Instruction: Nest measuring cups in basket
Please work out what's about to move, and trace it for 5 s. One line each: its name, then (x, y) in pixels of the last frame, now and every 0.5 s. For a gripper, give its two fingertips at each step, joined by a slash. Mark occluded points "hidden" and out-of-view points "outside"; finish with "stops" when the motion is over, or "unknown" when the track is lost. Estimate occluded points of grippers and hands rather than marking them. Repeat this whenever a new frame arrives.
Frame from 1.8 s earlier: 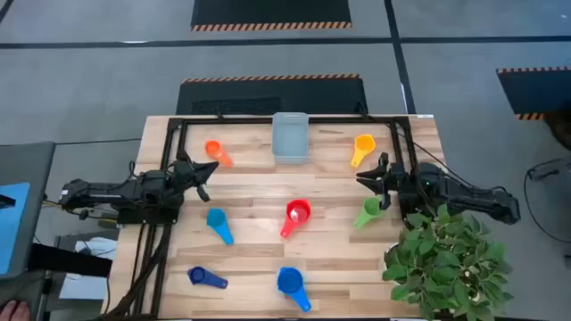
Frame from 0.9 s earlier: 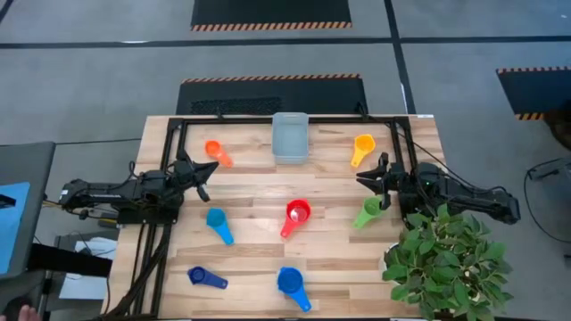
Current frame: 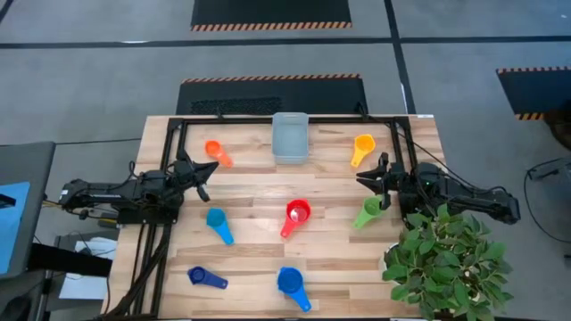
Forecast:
robot's left gripper: (219, 164)/(219, 164) (219, 164)/(219, 164) (213, 159)/(213, 159) (225, 168)/(225, 168) (233, 171)/(234, 175) (247, 171)/(249, 177) (245, 166)/(248, 171) (243, 164)/(246, 168) (251, 159)/(253, 163) (256, 172)/(258, 176) (256, 178)/(257, 183)
robot's right gripper: (356, 180)/(356, 175) (356, 180)/(356, 175) (357, 178)/(357, 173) (361, 172)/(361, 167) (340, 165)/(342, 161) (314, 188)/(316, 184) (309, 186)/(313, 180) (317, 174)/(325, 167) (332, 172)/(340, 167) (308, 219)/(313, 212) (296, 262)/(298, 252)

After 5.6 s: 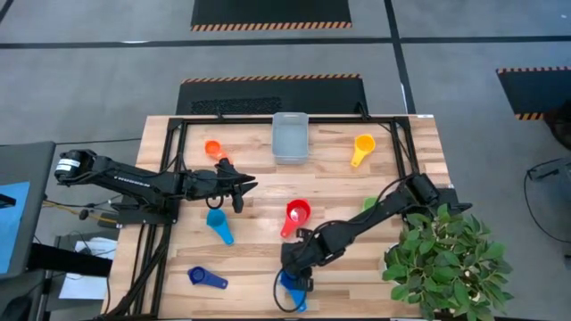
large blue measuring cup: (293, 286) (301, 303) (307, 307) (308, 307) (308, 308) (308, 308) (308, 297) (302, 268) (297, 230) (296, 214) (296, 214)
robot's right gripper: (293, 270)/(294, 260) (299, 267)/(300, 261) (303, 258)/(304, 252) (299, 290)/(296, 276) (300, 297)/(297, 282) (301, 295)/(299, 284) (303, 289)/(302, 281) (303, 260)/(304, 258) (307, 204)/(309, 203) (307, 204)/(310, 203) (315, 201)/(323, 198)

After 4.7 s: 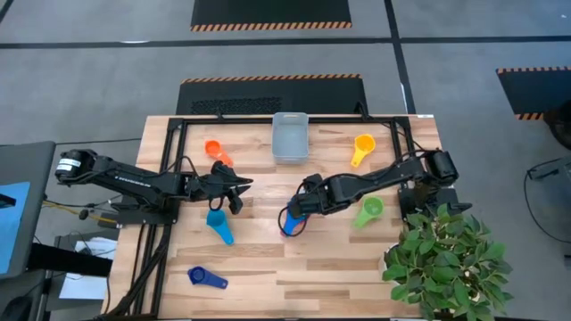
yellow measuring cup: (362, 148) (362, 148) (363, 149) (365, 150) (366, 151) (359, 160) (348, 177) (329, 197) (307, 215) (302, 217) (302, 217)
robot's right gripper: (306, 204)/(311, 203) (329, 190)/(338, 185) (355, 158)/(361, 155) (355, 146)/(360, 145) (356, 148)/(358, 147) (350, 155)/(350, 155) (339, 170)/(339, 170) (317, 196)/(318, 196) (296, 208)/(297, 208) (293, 211)/(297, 210) (298, 202)/(302, 200)

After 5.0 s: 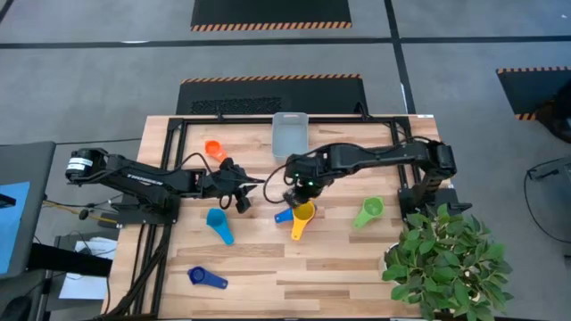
robot's left gripper: (255, 180)/(257, 185) (256, 180)/(258, 185) (275, 194)/(276, 199) (285, 211)/(285, 216) (284, 214)/(284, 219) (285, 216)/(285, 221) (280, 216)/(281, 221) (236, 196)/(239, 201) (231, 180)/(234, 184) (261, 188)/(263, 193) (266, 182)/(268, 187)
robot's right gripper: (298, 202)/(302, 200) (313, 216)/(313, 211) (311, 235)/(311, 234) (300, 225)/(300, 224) (324, 228)/(324, 227) (305, 234)/(305, 233) (302, 230)/(302, 228) (300, 234)/(300, 230) (309, 227)/(309, 223) (362, 202)/(365, 200) (381, 201)/(390, 195)

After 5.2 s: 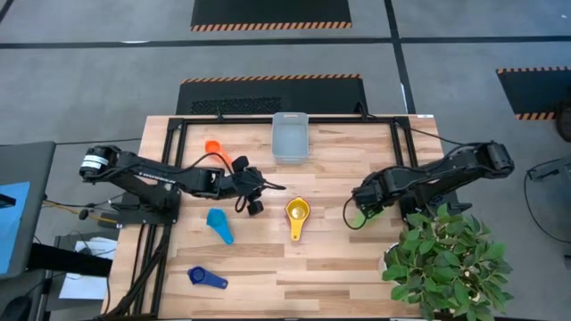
green measuring cup: (369, 211) (362, 208) (345, 205) (307, 209) (297, 215) stops
turquoise measuring cup: (219, 224) (219, 224) (219, 224) (219, 224) (219, 224) (219, 224) (219, 224) (219, 224) (219, 224) (224, 227) (230, 230)
robot's left gripper: (266, 181)/(268, 186) (266, 181)/(267, 186) (266, 178)/(267, 183) (266, 178)/(267, 184) (266, 179)/(268, 184) (265, 179)/(266, 184) (255, 178)/(257, 183) (225, 190)/(228, 195) (210, 207)/(214, 211) (203, 212)/(207, 215) (212, 209)/(215, 213)
robot's right gripper: (379, 203)/(389, 196) (381, 205)/(383, 203) (347, 193)/(347, 192) (308, 198)/(309, 198) (301, 204)/(303, 202) (302, 202)/(307, 197) (320, 204)/(325, 198) (328, 219)/(332, 214) (331, 223)/(336, 217) stops

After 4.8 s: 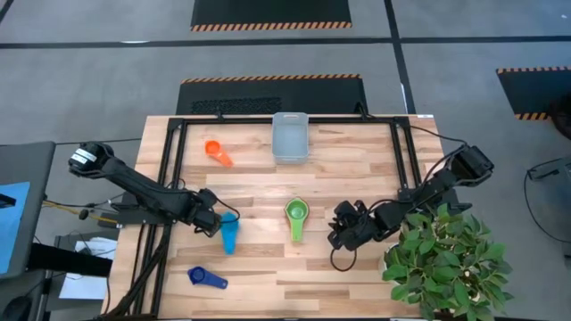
turquoise measuring cup: (229, 230) (230, 230) (231, 231) (236, 232) (276, 218) (299, 211) (297, 212) stops
robot's left gripper: (205, 213)/(208, 216) (236, 207)/(238, 212) (239, 216)/(239, 221) (239, 218)/(239, 218) (275, 196)/(275, 196) (292, 198)/(292, 198) (289, 200)/(290, 200) (288, 200)/(290, 202) (248, 165)/(251, 167) (207, 140)/(209, 141) (202, 143)/(206, 143)

